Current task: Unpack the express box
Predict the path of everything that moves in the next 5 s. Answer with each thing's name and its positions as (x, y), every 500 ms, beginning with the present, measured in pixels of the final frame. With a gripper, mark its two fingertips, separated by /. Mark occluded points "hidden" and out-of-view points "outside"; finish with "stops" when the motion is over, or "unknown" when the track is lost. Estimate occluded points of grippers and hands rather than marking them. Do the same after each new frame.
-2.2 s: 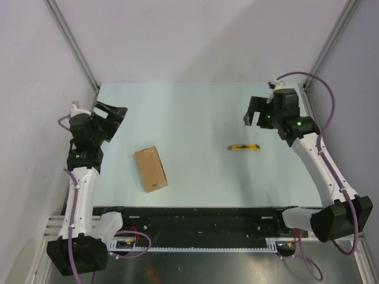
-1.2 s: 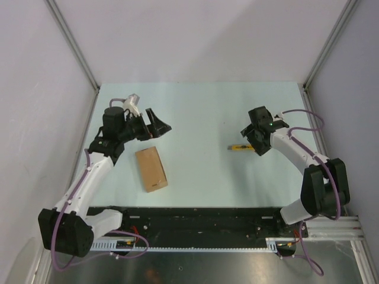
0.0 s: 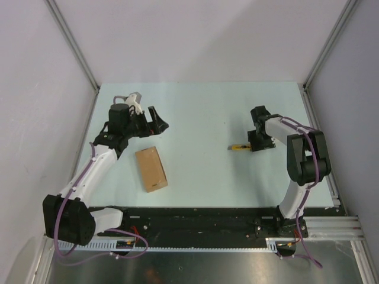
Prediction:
yellow utility knife: (244, 147) (244, 148) (232, 144) (218, 139) (216, 136) (216, 134) (208, 132) (208, 129) stops
robot's left gripper: (151, 128)/(167, 125) (149, 127)/(166, 124) (167, 129)/(182, 129) (200, 137)/(213, 140) (212, 145)/(213, 146) (211, 144)/(211, 144) (203, 142)/(203, 142) (202, 140)/(202, 140) stops
robot's right gripper: (251, 142)/(253, 151) (251, 145)/(253, 150) (242, 139)/(245, 143) (225, 131)/(228, 134) (221, 127)/(224, 130) (213, 122)/(230, 133) (207, 123)/(217, 120) (205, 129)/(207, 122) (207, 131)/(208, 126) (207, 132)/(208, 129) (204, 130)/(206, 129)

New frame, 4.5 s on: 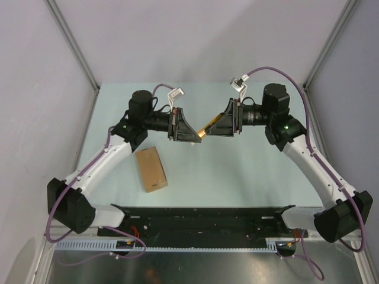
brown cardboard box: (152, 169) (152, 169) (152, 169) (152, 169) (152, 169) (159, 167) (173, 160) (178, 158) (180, 157) stops
yellow utility knife: (208, 128) (208, 128) (207, 128) (209, 129) (201, 140) (202, 139) (200, 143) (198, 141) hidden hidden hidden
robot's left gripper: (201, 139)/(201, 139) (202, 139)/(202, 139) (202, 139)/(202, 140) (160, 132)/(171, 127) (130, 171)/(146, 160) (149, 174)/(161, 165) (167, 164)/(178, 156) (168, 160)/(180, 152) (171, 160)/(180, 152) stops
robot's right gripper: (206, 132)/(208, 129) (204, 131)/(206, 128) (205, 129)/(205, 129) (205, 129)/(206, 129) (195, 139)/(197, 138) (199, 139)/(200, 138) (198, 143)/(199, 143) (191, 141)/(193, 140) (188, 139)/(190, 139) stops

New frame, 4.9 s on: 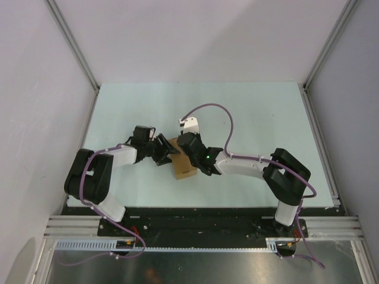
robot's left gripper: (172, 160)/(179, 153) (172, 160)/(179, 153) (172, 160)/(179, 153) (173, 161)/(179, 154) (173, 161)/(179, 154) (173, 162)/(178, 155) (173, 162)/(178, 155) (168, 162)/(178, 152) (166, 128)/(179, 124) (171, 137)/(178, 137) (172, 139)/(177, 138)
robot's right gripper: (189, 139)/(190, 138) (189, 139)/(190, 138) (188, 140)/(190, 140) (190, 143)/(191, 142) (191, 147)/(192, 146) (193, 149)/(194, 149) (193, 151)/(194, 150) (193, 147)/(194, 147) (190, 144)/(191, 144) stops

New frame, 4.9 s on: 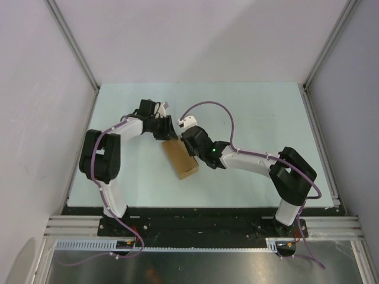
yellow utility knife: hidden hidden hidden hidden hidden hidden hidden (206, 146) (199, 157) (191, 166) (196, 144)
robot's left gripper: (171, 139)/(177, 138) (172, 139)/(177, 138) (172, 138)/(177, 138) (172, 138)/(177, 138) (172, 138)/(177, 138) (173, 138)/(177, 138) (168, 137)/(174, 136) (150, 131)/(158, 130) (152, 158)/(157, 157) (161, 144)/(168, 142) (149, 144)/(151, 144)
robot's right gripper: (189, 144)/(190, 144) (190, 145)/(191, 144) (191, 147)/(192, 146) (196, 152)/(197, 152) (200, 159)/(201, 158) (201, 159)/(203, 159) (200, 150)/(201, 149) (206, 144)/(208, 143) (197, 158)/(198, 158) (185, 170)/(186, 169) (197, 142)/(199, 142)

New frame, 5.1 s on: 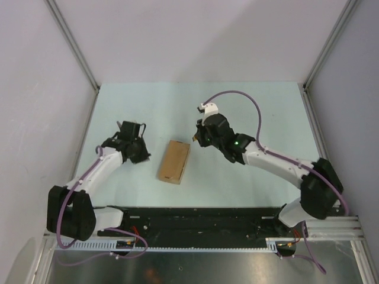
brown cardboard box: (174, 162) (174, 162) (174, 168) (174, 173) (174, 173) (180, 172) (182, 173) (183, 172) (184, 167) (186, 154) (187, 150)
yellow utility knife: (200, 134) (191, 137) (192, 145) hidden hidden hidden hidden hidden (210, 138) (207, 131) (200, 123)
robot's left gripper: (148, 158)/(148, 158) (156, 182)/(156, 182) (164, 159)/(164, 159) (151, 156)/(151, 156) (150, 184)/(150, 184) (167, 174)/(167, 174) (166, 166)/(166, 166) (177, 200)/(177, 200) (180, 190)/(180, 190) (177, 177)/(177, 177) (175, 177)/(175, 177)
robot's right gripper: (197, 135)/(198, 135) (190, 136)/(191, 136) (191, 145)/(192, 145) (195, 152)/(196, 151) (199, 145)/(200, 145) (201, 141)/(202, 140) (204, 139)/(206, 139) (205, 138)/(207, 138) (210, 138)/(211, 138) (205, 130)/(206, 129) (198, 122)/(199, 122)

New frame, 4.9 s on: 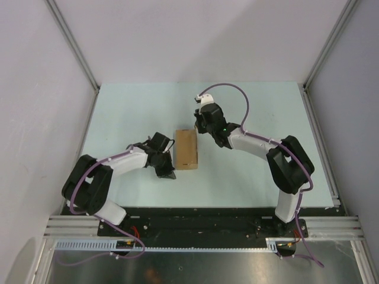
brown cardboard box: (187, 150) (187, 150) (187, 152) (192, 155) (196, 156) (192, 156) stops
yellow utility knife: (200, 124) (200, 117) (199, 127) (206, 131) hidden (204, 158) (192, 158) (184, 147) (181, 145) stops
robot's left gripper: (175, 177)/(175, 177) (176, 176)/(176, 176) (177, 172)/(177, 172) (175, 170)/(175, 170) (175, 161)/(175, 161) (181, 137)/(181, 137) (171, 130)/(183, 125) (172, 145)/(180, 142) (173, 147)/(180, 145) stops
robot's right gripper: (198, 123)/(199, 122) (198, 113)/(200, 112) (196, 126)/(197, 126) (206, 132)/(207, 131) (215, 142)/(217, 141) (205, 161)/(206, 160) (196, 160)/(197, 159) (184, 149)/(185, 148) (179, 144)/(180, 144) stops

